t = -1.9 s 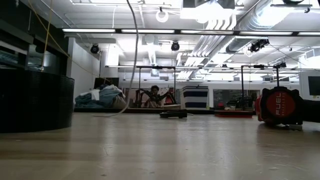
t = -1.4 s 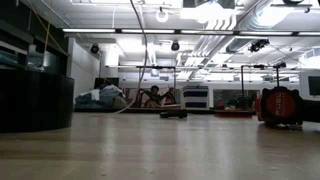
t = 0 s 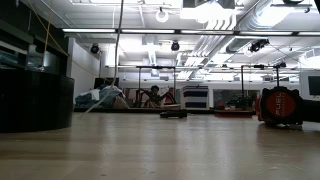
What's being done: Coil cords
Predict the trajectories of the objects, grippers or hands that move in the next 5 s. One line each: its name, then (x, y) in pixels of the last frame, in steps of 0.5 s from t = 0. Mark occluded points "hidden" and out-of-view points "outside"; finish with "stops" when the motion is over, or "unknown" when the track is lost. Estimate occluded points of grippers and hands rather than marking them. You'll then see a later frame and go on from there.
white cord: (116, 66) (119, 67) (121, 68) (121, 68) (120, 67) (117, 67) (118, 66) (122, 65) (128, 65) (131, 64) (125, 65)

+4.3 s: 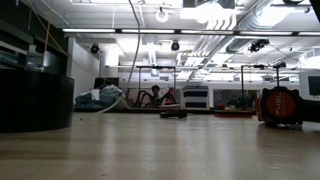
white cord: (134, 64) (127, 65) (128, 62) (133, 58) (140, 55) (147, 54) (144, 54) (138, 54) (138, 54) (136, 54) (140, 54)

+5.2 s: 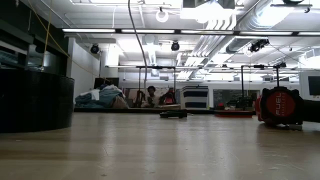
white cord: (143, 54) (141, 54) (116, 55) (117, 55) (118, 55) (119, 55) (112, 55) (105, 54) (103, 54) (108, 54) (115, 54)

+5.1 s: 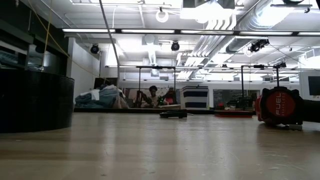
white cord: (116, 54) (116, 55) (106, 58) (96, 62) (100, 64) (109, 63) (118, 63) (119, 62) (120, 62) (117, 62) (97, 60)

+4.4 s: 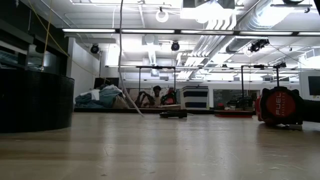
white cord: (120, 62) (100, 60) (99, 58) (101, 58) (103, 58) (109, 56) (109, 56) (107, 57) (115, 57) stops

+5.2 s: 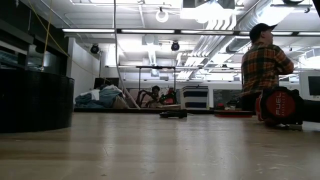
white cord: (117, 59) (110, 57) (110, 55) (134, 54) (126, 55) (128, 55) (127, 55) (128, 54) (126, 54) (128, 54) (129, 54)

